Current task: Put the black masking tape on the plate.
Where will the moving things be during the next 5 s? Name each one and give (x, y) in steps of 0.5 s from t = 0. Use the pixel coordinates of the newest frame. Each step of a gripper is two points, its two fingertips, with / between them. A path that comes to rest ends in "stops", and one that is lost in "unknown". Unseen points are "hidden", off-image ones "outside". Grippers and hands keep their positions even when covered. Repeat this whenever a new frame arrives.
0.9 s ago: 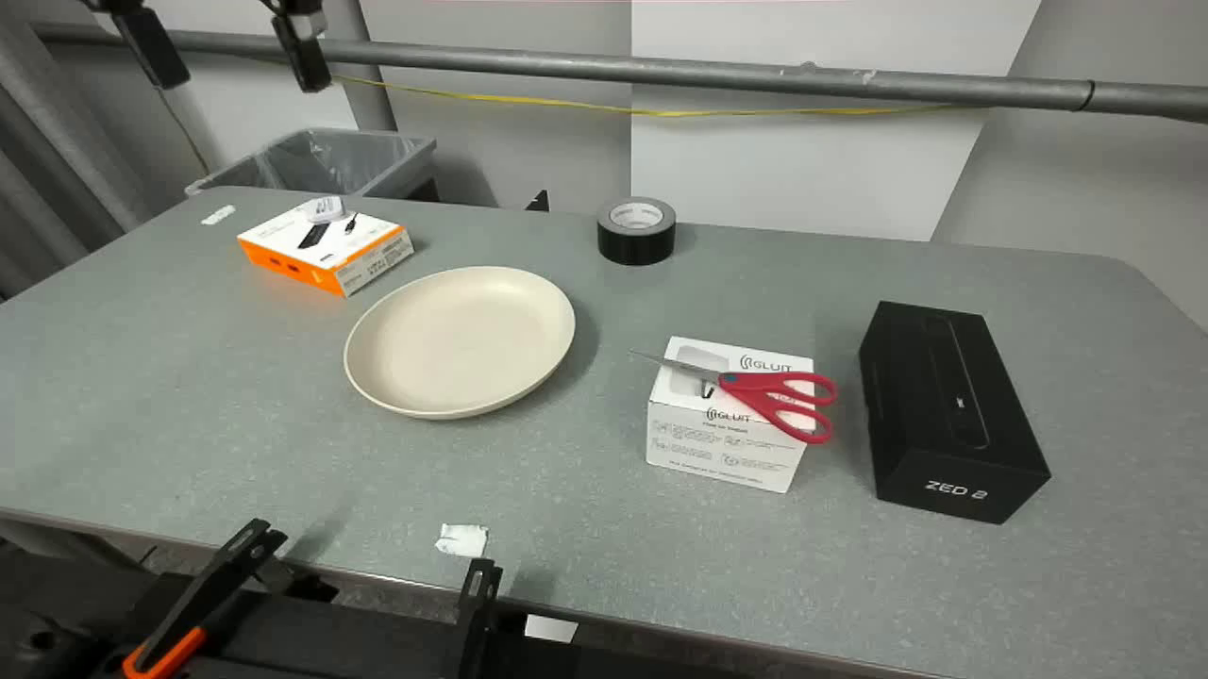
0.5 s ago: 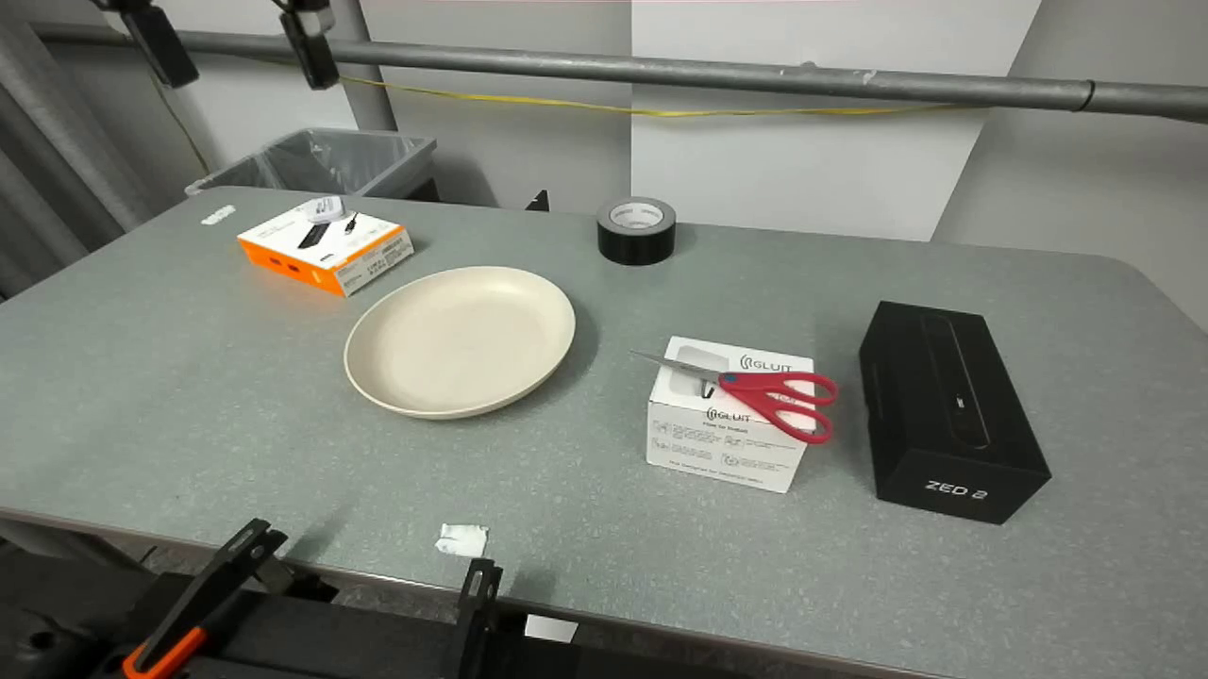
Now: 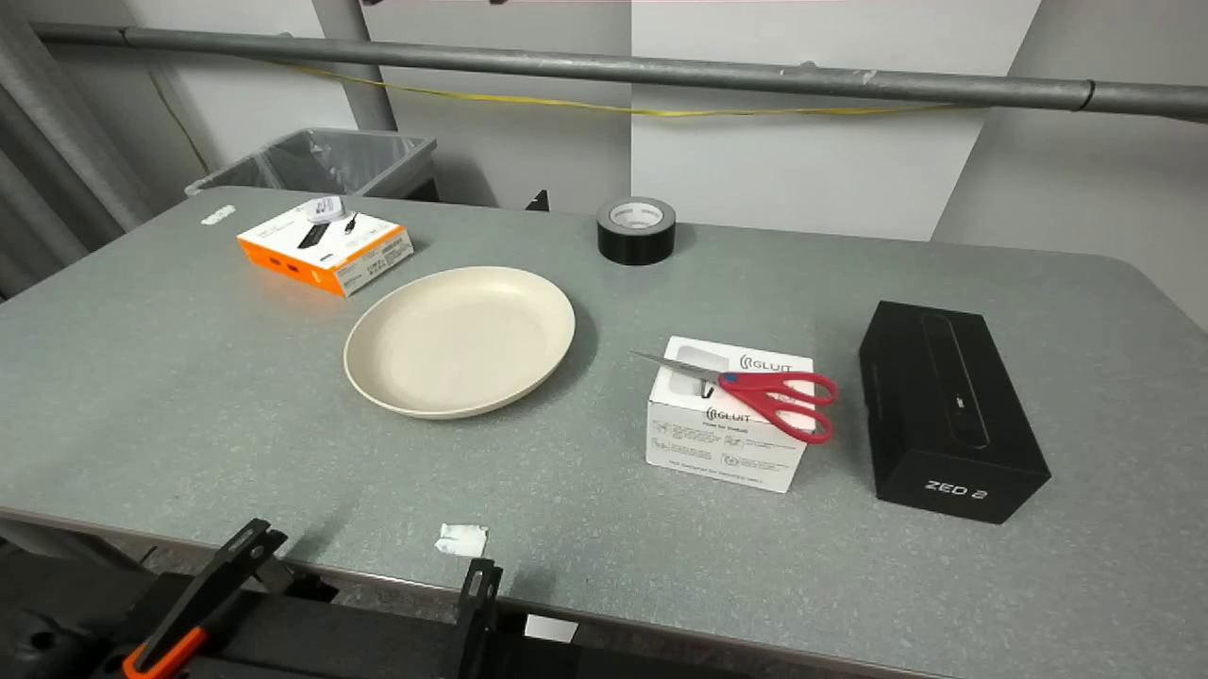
black tape roll: (636, 230) (636, 230) (636, 230) (636, 230) (636, 230) (636, 230) (636, 230) (634, 228) (612, 195) (542, 170) (509, 179)
black two-finger gripper: (374, 2)/(496, 2) outside outside outside (532, 117)/(597, 129) (557, 163)/(614, 174) (576, 201)/(626, 212) (590, 213)/(622, 219) (579, 179)/(594, 181) (498, 151)/(517, 153) (459, 159)/(481, 161)

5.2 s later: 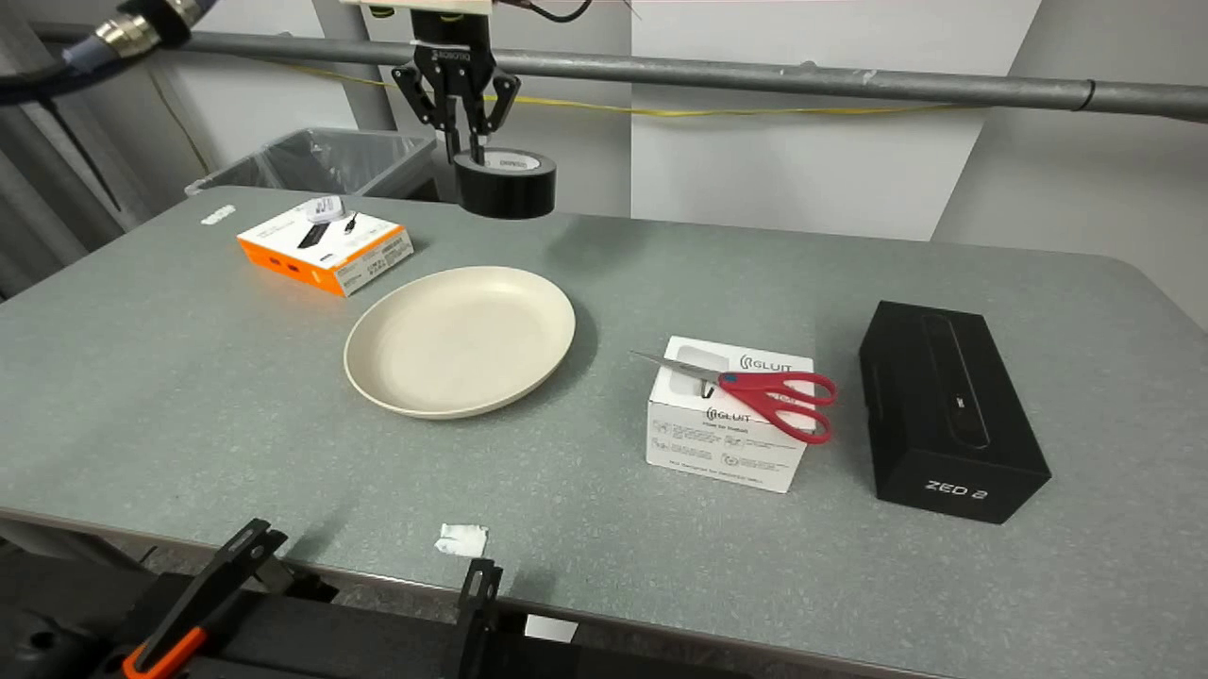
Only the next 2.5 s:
black tape roll: (506, 183) (486, 222) (475, 274) (478, 292) (483, 305) (485, 311)
black two-finger gripper: (455, 162)/(478, 164) (434, 208)/(456, 208) (421, 267)/(443, 266) (412, 282)/(453, 280) (404, 289)/(465, 287) (400, 292)/(472, 290)

